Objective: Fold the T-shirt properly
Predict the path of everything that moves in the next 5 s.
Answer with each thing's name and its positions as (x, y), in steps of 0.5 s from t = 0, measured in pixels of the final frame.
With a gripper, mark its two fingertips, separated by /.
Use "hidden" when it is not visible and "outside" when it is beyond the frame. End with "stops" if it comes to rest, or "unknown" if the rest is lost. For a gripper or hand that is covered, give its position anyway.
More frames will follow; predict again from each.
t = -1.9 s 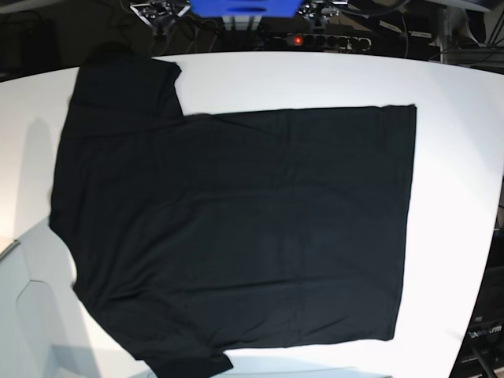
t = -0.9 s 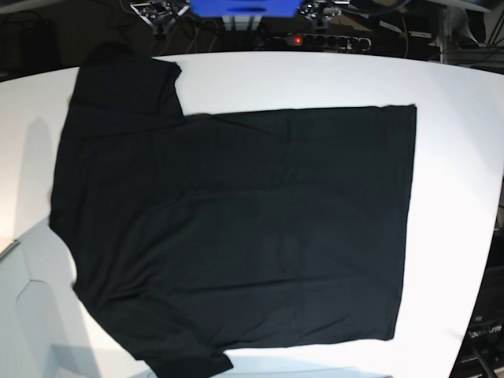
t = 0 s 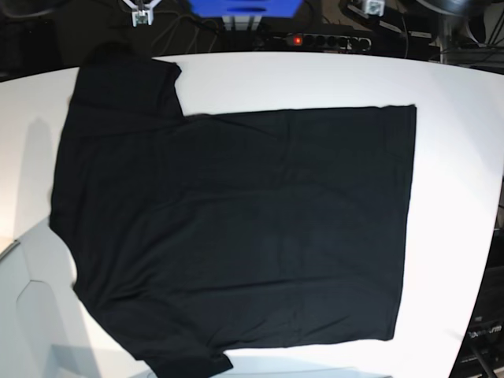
black T-shirt: (223, 218) (223, 218) (223, 218) (223, 218) (223, 218) (223, 218) (223, 218) (223, 218) (223, 217) (225, 211) (227, 238)
robot's left gripper: outside (399, 38)/(399, 38) (436, 80)/(409, 84) (433, 102)/(406, 108) (422, 110)/(398, 118) (406, 116)/(405, 116) (405, 115)/(404, 115) (405, 115)/(404, 115) (424, 124)/(424, 124) (446, 124)/(445, 125) (439, 161)/(438, 161)
robot's right gripper: (157, 3)/(156, 4) (146, 29)/(144, 29) (141, 75)/(123, 76) (140, 98)/(118, 99) (114, 100)/(93, 100) (109, 98)/(88, 99) (90, 108)/(71, 107) (98, 108)/(96, 108) (80, 119)/(78, 119) (67, 106)/(64, 106) (65, 167)/(63, 168)

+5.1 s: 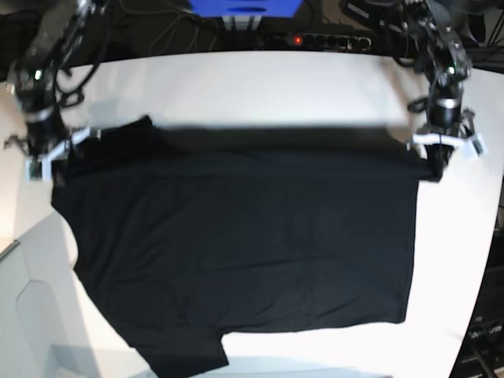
black T-shirt: (227, 242) (230, 248) (232, 253) (232, 254) (232, 254) (232, 254) (232, 254) (232, 248) (231, 257) (229, 277) (226, 252)
robot's left gripper: (439, 170)/(439, 171) (440, 216)/(439, 216) (435, 227)/(434, 228) (430, 229)/(429, 229) (438, 216)/(416, 233) (429, 179)/(410, 193) (424, 176)/(407, 188) (415, 176)/(414, 177) (433, 207)/(432, 207) (437, 246)/(436, 247) (431, 210)/(430, 210)
robot's right gripper: (67, 182)/(65, 182) (90, 251)/(88, 251) (97, 266)/(95, 266) (100, 268)/(98, 268) (106, 260)/(83, 262) (98, 218)/(75, 222) (75, 208)/(54, 208) (73, 195)/(67, 195) (57, 205)/(53, 206) (46, 292)/(43, 293) (52, 208)/(49, 209)

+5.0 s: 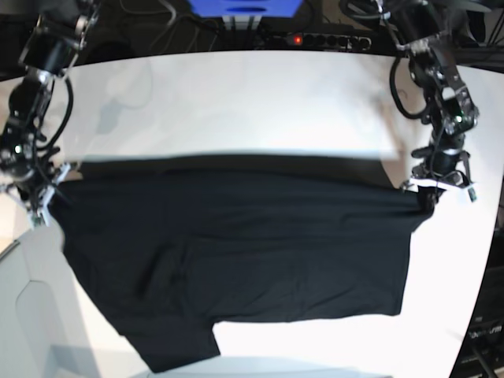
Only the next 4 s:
black T-shirt: (225, 250) (226, 195) (228, 169) (225, 165) stops
robot's left gripper: (431, 206)/(430, 206) (419, 125)/(417, 126) (421, 82)/(419, 83) (422, 84)/(419, 86) (452, 97)/(429, 107) (465, 189)/(444, 204) (440, 232)/(419, 246) (420, 228)/(399, 239) (402, 237)/(400, 238)
robot's right gripper: (53, 200)/(50, 201) (57, 123)/(54, 124) (56, 104)/(53, 105) (57, 94)/(53, 96) (44, 128)/(22, 132) (87, 235)/(66, 239) (101, 259)/(83, 258) (104, 253)/(86, 251) (101, 251)/(100, 251)

